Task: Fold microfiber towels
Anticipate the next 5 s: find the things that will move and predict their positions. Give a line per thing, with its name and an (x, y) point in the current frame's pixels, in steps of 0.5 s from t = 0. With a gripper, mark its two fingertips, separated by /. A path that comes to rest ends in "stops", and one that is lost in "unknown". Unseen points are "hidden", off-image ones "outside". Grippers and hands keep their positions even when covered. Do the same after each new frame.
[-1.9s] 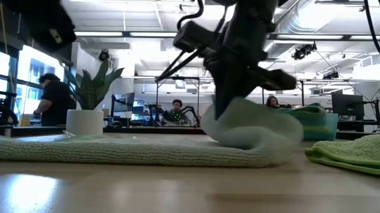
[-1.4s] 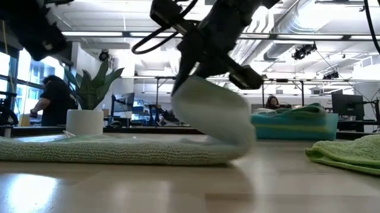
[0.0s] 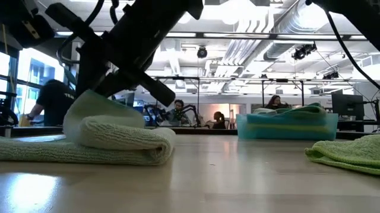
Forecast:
pale mint microfiber towel: (95, 137) (92, 140) (89, 138) (85, 137) (76, 137) (72, 137) (72, 137) (72, 137) (72, 137) (71, 137) (80, 136)
robot's left gripper: (23, 6)/(23, 5) (21, 6)/(20, 5) (20, 9)/(19, 8) (21, 9)/(20, 8) (21, 10)/(20, 9) (35, 20)/(35, 19) (55, 28)/(54, 27) (79, 57)/(78, 56) (70, 118)/(69, 117) (62, 138)/(62, 138) (61, 141)/(60, 141)
robot's right gripper: (77, 107)/(81, 110) (68, 89)/(93, 107) (117, 107)/(137, 115) (127, 96)/(145, 102) (52, 69)/(74, 86) (146, 91)/(163, 96) (217, 85)/(222, 87) (194, 106)/(206, 118) (174, 108)/(192, 130) (137, 122)/(154, 142) (132, 141)/(143, 149)

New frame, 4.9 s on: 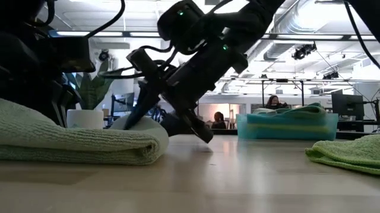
pale mint microfiber towel: (70, 137) (121, 130) (172, 123) (214, 115) (244, 90) (254, 92) (259, 94) (265, 97) stops
robot's left gripper: (61, 140)/(60, 140) (77, 126)/(76, 126) (109, 59)/(109, 58) (113, 29)/(113, 28) (118, 33)/(118, 33) (122, 36)/(122, 36) stops
robot's right gripper: (126, 136)/(142, 149) (139, 144)/(140, 144) (178, 113)/(178, 113) (216, 95)/(216, 95) (247, 72)/(247, 72) (259, 71)/(259, 71) (276, 76)/(276, 76) (280, 86)/(280, 86) (250, 71)/(250, 71) (257, 75)/(257, 75) (272, 86)/(272, 86)

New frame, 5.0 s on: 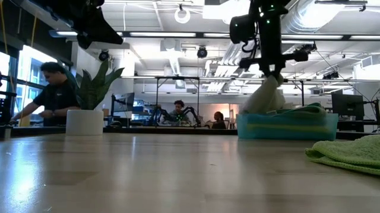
pale mint microfiber towel: (265, 99) (272, 100) (281, 102) (289, 106) stops
robot's left gripper: (122, 36)/(122, 35) (122, 35)/(122, 35) (122, 35)/(122, 35) (122, 35)/(122, 35) (122, 35)/(122, 35) (121, 35)/(122, 34) (120, 34)/(120, 34) (124, 11)/outside outside outside outside
robot's right gripper: (272, 86)/(272, 86) (286, 88)/(292, 86) (288, 90)/(303, 85) (289, 88)/(303, 82) (277, 110)/(290, 104) (287, 71)/(303, 69) (298, 23)/(321, 36) outside outside outside outside

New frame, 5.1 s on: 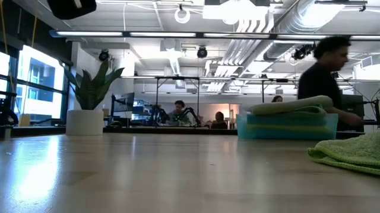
lime green microfiber towel: (354, 154) (357, 144) (359, 134) (357, 116) (357, 115) (354, 112) (350, 95) (344, 80) (339, 109) (315, 93) (248, 82)

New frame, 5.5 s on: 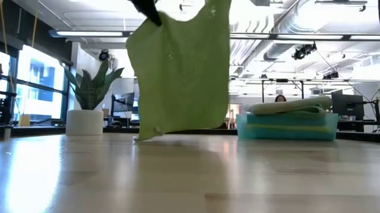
lime green microfiber towel: (182, 71) (176, 83) (169, 96) (161, 107) (155, 121) (157, 129) (155, 132) (151, 136) (150, 138) stops
robot's left gripper: (160, 17)/(160, 17) (149, 33)/(149, 33) (140, 51)/(140, 51) (112, 55)/(112, 55) (102, 96)/(102, 96) (124, 112)/(124, 112) (131, 115)/(131, 115) (131, 117)/(130, 117) (117, 119)/(115, 119) (99, 93)/(98, 92) (103, 103)/(102, 103)
robot's right gripper: outside (211, 34)/(211, 34) (232, 63)/(232, 63) (283, 81)/(283, 81) (259, 89)/(259, 89) (230, 97)/(230, 97) (224, 119)/(224, 119) (219, 122)/(218, 122) (222, 103)/(219, 105) (241, 47)/(241, 56) (249, 100)/(260, 114)

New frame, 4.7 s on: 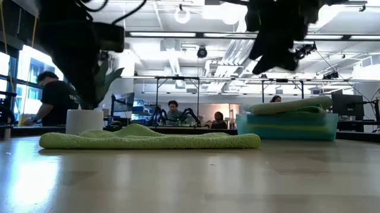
lime green microfiber towel: (150, 139) (150, 139) (150, 139) (152, 140) (146, 141) (137, 141) (131, 140) (108, 137) (80, 130) (72, 134) (71, 134)
robot's left gripper: (95, 100)/(94, 98) (97, 112)/(96, 113) (94, 130)/(93, 133) (99, 135)/(97, 137) (94, 139)/(94, 140) (107, 119)/(108, 116) outside outside outside outside outside
robot's right gripper: (250, 61)/(253, 73) (246, 108)/(259, 122) (246, 136)/(262, 148) (238, 139)/(253, 150) (244, 143)/(244, 144) (218, 103)/(218, 103) (184, 115)/(184, 115) (125, 99)/(125, 99) (56, 93)/(56, 93) (42, 103)/(42, 103) (25, 98)/(37, 107)

